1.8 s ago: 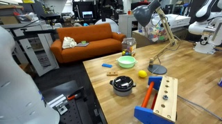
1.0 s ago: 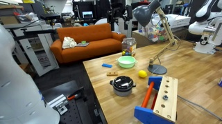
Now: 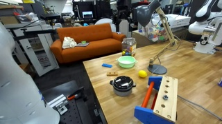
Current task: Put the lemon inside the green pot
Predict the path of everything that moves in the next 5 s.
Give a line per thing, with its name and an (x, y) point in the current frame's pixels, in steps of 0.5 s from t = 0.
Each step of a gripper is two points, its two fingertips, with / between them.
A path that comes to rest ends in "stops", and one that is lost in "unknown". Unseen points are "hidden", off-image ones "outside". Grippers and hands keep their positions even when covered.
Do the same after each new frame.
gripper: (131, 32)/(118, 32) (142, 38)/(130, 36) (141, 38)/(129, 36) (141, 39)/(129, 37) (147, 47)/(135, 44) (149, 54)/(139, 50) (149, 53)/(139, 49) (146, 55)/(138, 50) (147, 55)/(140, 49) (147, 57)/(142, 51) (147, 59)/(145, 53)

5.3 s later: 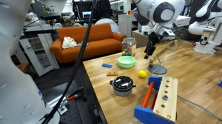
yellow lemon: (143, 74) (143, 74) (143, 74) (142, 74) (142, 74) (143, 74) (143, 72) (143, 70) (139, 66) (135, 62) (131, 59)
gripper: (146, 59)/(145, 53) (146, 60)/(145, 54) (147, 69)/(148, 63) (147, 75)/(150, 69) (144, 75)/(147, 70) (141, 77)/(144, 73) (141, 77)/(143, 74) (142, 72)/(144, 69) (139, 69)/(140, 66) (135, 64)/(135, 61) (132, 61)/(131, 58)

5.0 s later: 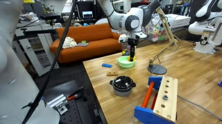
yellow lemon: (131, 59) (129, 58) (126, 57) (125, 55) (124, 54) (125, 56) (125, 58) (126, 62) stops
gripper: (132, 61)/(131, 58) (129, 61)/(128, 58) (128, 60)/(127, 57) (126, 56)/(124, 54) (126, 56)/(123, 54) (126, 58)/(124, 56) (127, 60)/(124, 58) (128, 60)/(125, 58) (130, 57)/(126, 54) (129, 58)/(124, 55) (118, 59)/(114, 54)

